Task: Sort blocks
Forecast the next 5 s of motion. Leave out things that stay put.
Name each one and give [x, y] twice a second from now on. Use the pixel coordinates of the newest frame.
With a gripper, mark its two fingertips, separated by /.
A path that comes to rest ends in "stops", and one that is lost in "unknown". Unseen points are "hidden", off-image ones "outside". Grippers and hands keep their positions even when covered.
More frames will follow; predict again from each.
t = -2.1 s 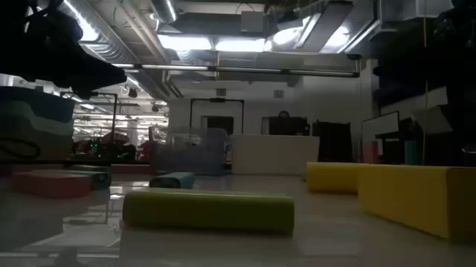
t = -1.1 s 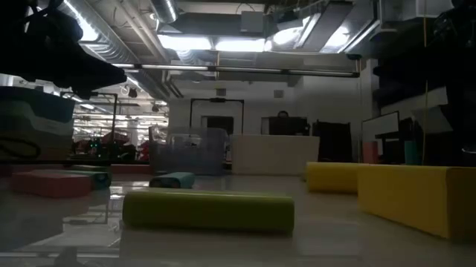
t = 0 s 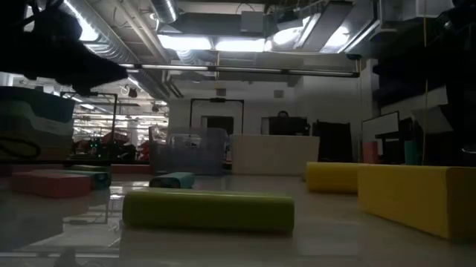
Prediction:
red block: [129, 169] [129, 169] [129, 169] [129, 169] [129, 169] [129, 169] [131, 169] [140, 145] [154, 105] [191, 110] [186, 131]
robot's left gripper: [128, 72]/[127, 68] [132, 39]/[133, 36] [143, 76]/[148, 74] [131, 128]/[132, 132] [122, 153]/[121, 160] [118, 165]/[117, 171] [120, 168]/[120, 171] [113, 153]/[112, 155] [145, 107]/[147, 106] [180, 117]/[183, 116] [178, 130]/[183, 130]
robot's right gripper: [382, 61]/[374, 68] [380, 30]/[378, 41] [381, 28]/[379, 39] [381, 28]/[379, 40] [381, 31]/[378, 42] [381, 31]/[378, 42] [381, 31]/[378, 42] [379, 36]/[379, 46] [378, 41]/[379, 50] [367, 61]/[373, 67] [354, 57]/[363, 61]

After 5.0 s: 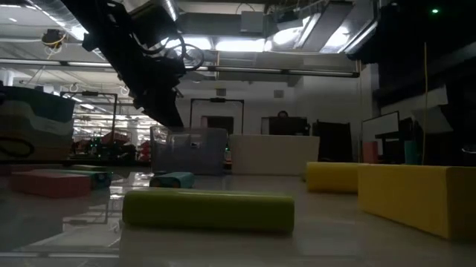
red block: [186, 131] [186, 146] [187, 161] [187, 168] stops
red block: [370, 159] [370, 159] [370, 159] [370, 159] [369, 156] [354, 134] [292, 93] [230, 118] [206, 153] [206, 162] [206, 165]
robot's left gripper: [178, 130]/[183, 130] [177, 130]/[183, 130] [177, 130]/[183, 130] [177, 130]/[183, 131] [177, 129]/[182, 130] [179, 107]/[184, 106] [150, 95]/[155, 90] [113, 108]/[119, 100] [50, 115]/[59, 105] [31, 142]/[44, 138] [32, 158]/[45, 160]
robot's right gripper: [354, 57]/[363, 61] [353, 108]/[364, 112] [362, 145]/[374, 146] [368, 150]/[378, 151] [365, 149]/[368, 150] [354, 121]/[356, 122] [293, 77]/[295, 80] [229, 81]/[230, 85] [212, 104]/[215, 107] [218, 64]/[220, 69] [241, 16]/[241, 23]

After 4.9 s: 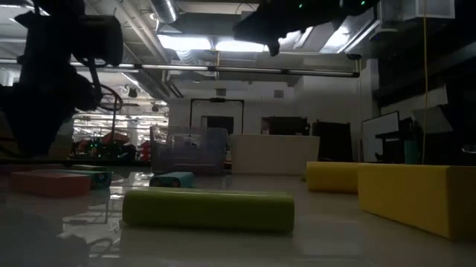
red block: [27, 171] [26, 167] [25, 164] [35, 154] [90, 117] [145, 81] [164, 111] [183, 142] [190, 156] [190, 158] [189, 160]
green block: [327, 176] [327, 176] [327, 176] [327, 176] [327, 176] [327, 176] [327, 176] [327, 176] [318, 167] [302, 153] [286, 139]
robot's left gripper: [30, 154]/[43, 156] [28, 169]/[38, 174] [36, 173]/[38, 174] [19, 160]/[19, 159] [39, 135]/[39, 129] [158, 85]/[158, 78] [194, 94]/[196, 92] [192, 124]/[197, 124] [192, 124]/[196, 124] [192, 124]/[196, 124] [194, 117]/[197, 117]
robot's right gripper: [235, 25]/[236, 32] outside outside/[320, 9] [336, 40]/[326, 49] [313, 109]/[308, 111] [315, 115]/[315, 118] [304, 130]/[317, 135] [306, 162]/[321, 162] [310, 182]/[326, 179] [315, 181]/[321, 180] [291, 149]/[296, 151]

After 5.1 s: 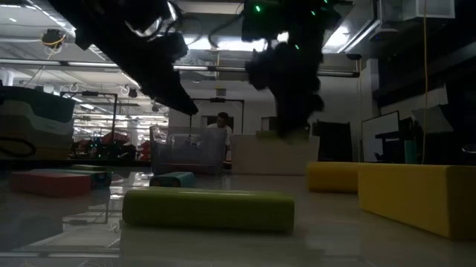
green block: [88, 171] [88, 171] [88, 171] [88, 171] [88, 171] [88, 171] [140, 136] [205, 92] [245, 85] hidden hidden
robot's left gripper: [194, 112]/[197, 111] [157, 107]/[153, 105] [133, 118]/[124, 116] [113, 137]/[98, 136] [109, 147]/[91, 149] [101, 174]/[80, 180] [117, 163]/[109, 165] [215, 91]/[210, 93] [250, 81]/[252, 82] [258, 106]/[261, 108] [245, 112]/[250, 114]
robot's right gripper: [281, 134]/[285, 137] [259, 100]/[263, 102] [267, 107]/[273, 108] [263, 101]/[269, 107] [258, 82]/[262, 95] [265, 63]/[264, 81] [332, 78]/[321, 92] [345, 68]/[333, 78] [318, 53]/[308, 65] [302, 41]/[293, 57] [283, 33]/[278, 51]

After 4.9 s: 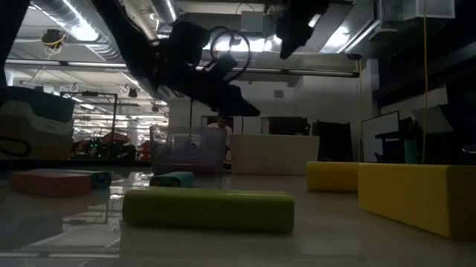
green block: [208, 211] [208, 211] [208, 211] [208, 211] [206, 211] [204, 193] [208, 149] [226, 108] [261, 113] [269, 122] hidden
robot's left gripper: [252, 110]/[258, 113] [202, 98]/[203, 95] [170, 75]/[162, 62] [120, 33]/outside [108, 26]/outside [111, 21]/outside [123, 25]/outside [121, 29]/outside [107, 60]/[84, 34] [105, 65]/[79, 44] [97, 119]/[59, 116]
robot's right gripper: [289, 38]/[283, 55] [281, 42]/[273, 62] [264, 28]/[257, 60] [211, 55]/[209, 88] [209, 168]/[216, 166] [203, 232]/[216, 210] [188, 201]/[197, 196] [241, 98]/[243, 100] [269, 109]/[272, 107] [273, 124]/[277, 123] [269, 124]/[276, 123]

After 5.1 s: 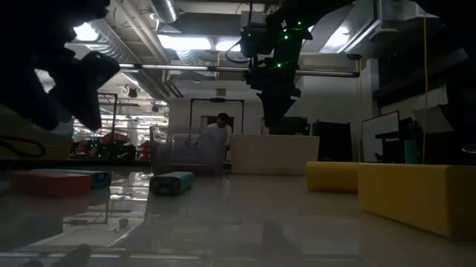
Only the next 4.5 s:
red block: [51, 184] [57, 174] [63, 165] [81, 153] [144, 132] [206, 111] [207, 122] [197, 137] [196, 145] [195, 154]
yellow block: [345, 178] [345, 178] [345, 178] [345, 178] [345, 178] [345, 178] [345, 178] [343, 177] [339, 175] [335, 173]
robot's left gripper: [95, 131]/[54, 131] [77, 182]/[19, 194] [61, 196]/[27, 204] [110, 145]/[91, 146] [202, 103]/[199, 102] [224, 105]/[225, 104] [214, 116]/[217, 116] [198, 128]/[203, 128] [201, 126]/[206, 127] [216, 110]/[216, 105]
robot's right gripper: [269, 124]/[276, 122] [268, 124]/[276, 123] [268, 121]/[276, 125] [313, 120]/[316, 122] [323, 58]/[323, 66] [351, 23]/[336, 38] [352, 72]/[334, 89] [357, 138]/[344, 146] [348, 186]/[341, 181] [328, 186]/[326, 184]

